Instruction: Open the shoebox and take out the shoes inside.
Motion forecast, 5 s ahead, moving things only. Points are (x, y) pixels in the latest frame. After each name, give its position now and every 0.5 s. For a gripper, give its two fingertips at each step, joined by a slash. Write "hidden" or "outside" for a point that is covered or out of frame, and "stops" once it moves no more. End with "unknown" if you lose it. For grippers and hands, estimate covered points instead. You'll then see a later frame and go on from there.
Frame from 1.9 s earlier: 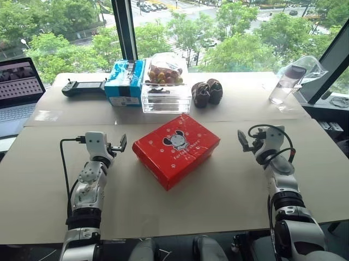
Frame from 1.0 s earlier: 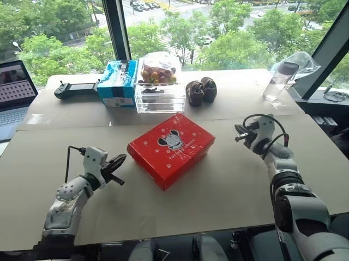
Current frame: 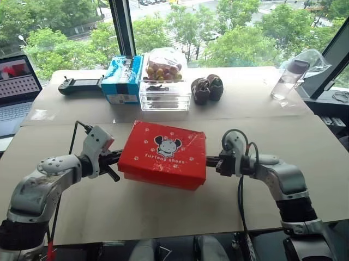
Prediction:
red shoebox: (163, 156) (165, 160) (167, 164) (168, 168) (168, 163) (165, 161) (166, 162) (166, 161) (164, 161) (158, 150) (160, 146)
white sneaker with brown logo: hidden hidden hidden hidden hidden (173, 176) (174, 175) (173, 175) (169, 174) (157, 147) (161, 151)
white sneaker with brown logo: hidden hidden hidden hidden hidden (163, 153) (164, 153) (165, 153) (163, 153) (158, 138) (158, 137)
left gripper: (128, 152)/(128, 156) (121, 144)/(123, 153) (115, 136)/(119, 150) (105, 125)/(113, 150) (97, 123)/(106, 151) (97, 130)/(107, 156) (96, 141)/(108, 164) (95, 151)/(107, 175) (93, 152)/(105, 176) (97, 148)/(109, 172) (99, 146)/(110, 170)
right gripper: (201, 158)/(201, 162) (203, 171)/(203, 174) (205, 183)/(205, 186) (206, 192)/(206, 194) (195, 130)/(196, 132) (187, 118)/(189, 127) (184, 139)/(188, 157) (182, 157)/(190, 176) (178, 166)/(182, 178) (167, 147)/(170, 153) (174, 144)/(174, 155)

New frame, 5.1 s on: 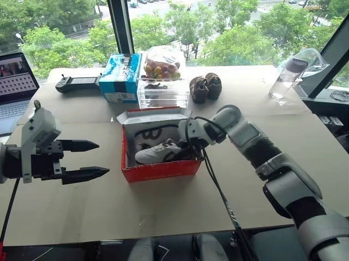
red shoebox: (160, 146) (158, 146) (155, 145) (154, 145) (154, 145) (154, 145) (154, 145) (153, 145) (158, 148) stops
white sneaker with brown logo: (163, 153) (160, 154) (157, 155) (154, 159) (154, 159) (154, 159) (153, 159) (155, 153) (176, 106) (234, 111) (237, 133)
left gripper: (100, 146)/(110, 170) (101, 146)/(111, 169) (102, 146)/(113, 169) (104, 147)/(114, 170) (105, 146)/(115, 170) (106, 148)/(116, 172) (107, 150)/(118, 173) (107, 149)/(118, 173) (112, 148)/(122, 171) (115, 143)/(124, 166) (115, 141)/(123, 163)
right gripper: (177, 144)/(176, 157) (172, 139)/(172, 154) (167, 134)/(169, 152) (165, 127)/(168, 149) (167, 144)/(178, 163) (162, 138)/(170, 154) (162, 151)/(167, 158) (163, 141)/(166, 146) (182, 91)/(185, 94) (251, 98)/(249, 103) (243, 112)/(237, 123)

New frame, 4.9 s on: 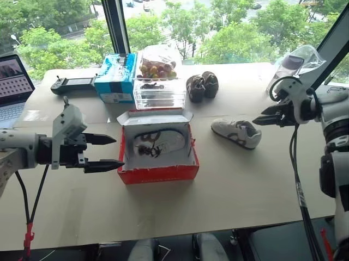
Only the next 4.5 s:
red shoebox: (158, 148) (158, 148) (158, 148) (158, 148) (157, 147) (157, 147) (162, 149) stops
white sneaker with brown logo: (159, 143) (159, 143) (159, 143) (159, 143) (159, 142) (159, 141) (167, 142) (195, 96) (258, 96) (283, 130)
left gripper: (117, 141)/(125, 163) (109, 140)/(117, 162) (101, 143)/(112, 163) (100, 143)/(113, 164) (102, 144)/(115, 165) (105, 143)/(117, 164) (109, 141)/(121, 162) (114, 141)/(126, 162) (118, 141)/(129, 161) (117, 138)/(129, 158)
right gripper: (261, 113)/(252, 121) (170, 105)/(177, 129) (155, 133)/(164, 153) (143, 147)/(148, 163) (142, 146)/(148, 160) (145, 146)/(149, 154) (145, 136)/(146, 142) (181, 72)/(182, 76) (253, 75)/(255, 79) (282, 114)/(283, 119)

